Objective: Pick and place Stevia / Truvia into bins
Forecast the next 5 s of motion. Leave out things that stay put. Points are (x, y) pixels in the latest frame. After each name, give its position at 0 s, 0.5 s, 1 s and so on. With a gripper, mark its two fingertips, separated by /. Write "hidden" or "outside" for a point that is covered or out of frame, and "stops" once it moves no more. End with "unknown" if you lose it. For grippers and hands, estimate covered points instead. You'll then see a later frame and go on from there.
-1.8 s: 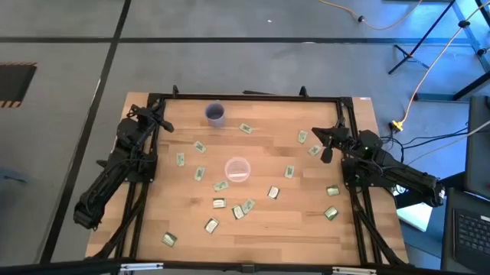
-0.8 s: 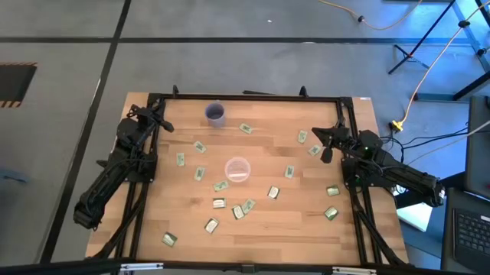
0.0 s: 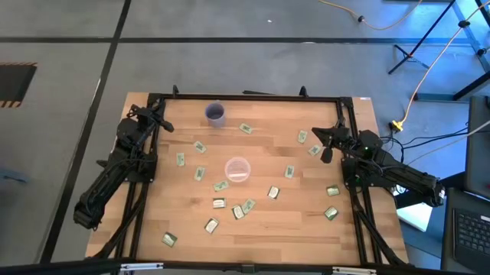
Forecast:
robot's left gripper: (166, 103)/(166, 103) (165, 103)/(166, 103) (165, 103)/(166, 103) (169, 105)/(173, 107) (178, 109)/(182, 115) (201, 125)/(203, 132) (206, 141)/(207, 148) (201, 145)/(203, 150) (199, 146)/(201, 152) (200, 149)/(201, 152) (201, 151)/(201, 151)

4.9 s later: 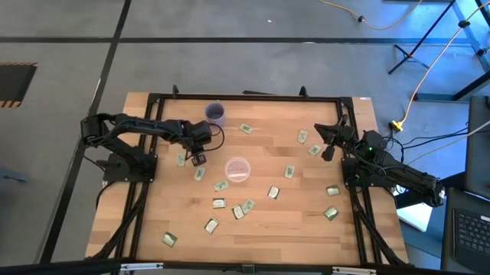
robot's left gripper: (201, 150)/(201, 151) (201, 151)/(201, 151) (202, 150)/(202, 150) (202, 149)/(202, 150) (201, 147)/(202, 153) (201, 150)/(201, 154) (201, 149)/(202, 151) (205, 149)/(205, 150) (231, 153)/(230, 154) (239, 166)/(239, 167) (239, 169)/(239, 172)

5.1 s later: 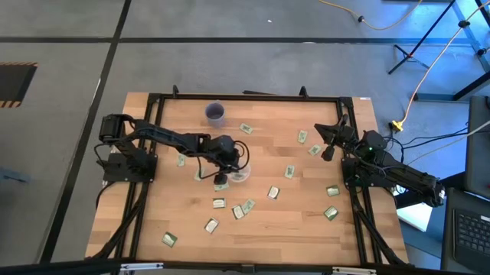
robot's left gripper: (240, 169)/(239, 172) (243, 167)/(242, 171) (213, 157)/(213, 161) (215, 171)/(215, 175) (220, 182)/(219, 189) (218, 182)/(218, 189) (218, 184)/(217, 188) (217, 185)/(217, 186) (215, 182)/(215, 183) (235, 168)/(234, 169) (234, 171)/(233, 172)

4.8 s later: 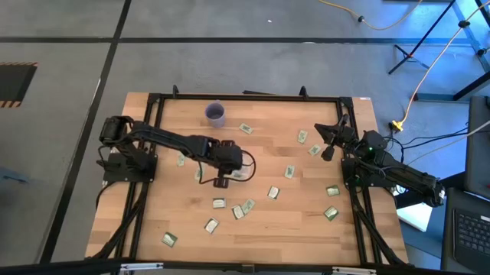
light green sweetener packet: (199, 174) (199, 174) (199, 174) (199, 174) hidden hidden hidden hidden hidden hidden (240, 171)
robot's left gripper: (234, 169)/(234, 170) (233, 171)/(232, 172) (223, 163)/(222, 168) (205, 163)/(206, 167) (197, 169)/(199, 173) (200, 172)/(202, 176) (201, 174)/(202, 174) (218, 175)/(218, 175) (239, 163)/(239, 163) (238, 169)/(238, 169) (237, 169)/(237, 171)

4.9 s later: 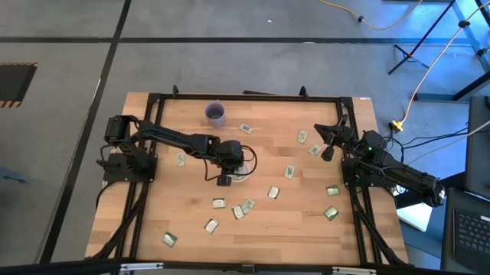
robot's left gripper: (238, 169)/(238, 170) (230, 165)/(230, 168) (201, 152)/(202, 155) (185, 155)/(187, 158) (181, 158)/(183, 160) (182, 159)/(182, 159) (179, 156)/(182, 160) (178, 157)/(182, 160) (180, 157)/(182, 159) (182, 157)/(182, 157) (216, 149)/(216, 149)

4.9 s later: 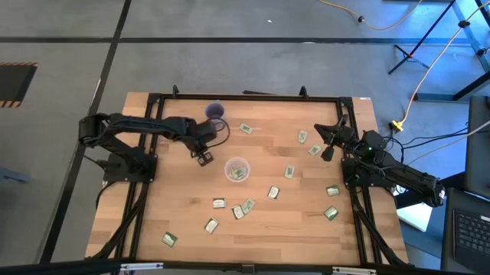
robot's left gripper: (206, 151)/(206, 151) (234, 154)/(234, 154) (238, 168)/(238, 168) (238, 166)/(237, 169) (230, 156)/(230, 160) (219, 136)/(220, 140) (214, 128)/(215, 132) stops
robot's right gripper: (314, 126)/(315, 125) (314, 126)/(315, 125) (314, 126)/(315, 125) (314, 126)/(315, 125) (314, 126)/(315, 125) (315, 129)/(315, 127) (299, 134)/(299, 133) (284, 149)/(284, 148) (288, 161)/(290, 157) (291, 169)/(294, 165) (290, 170)/(292, 166)

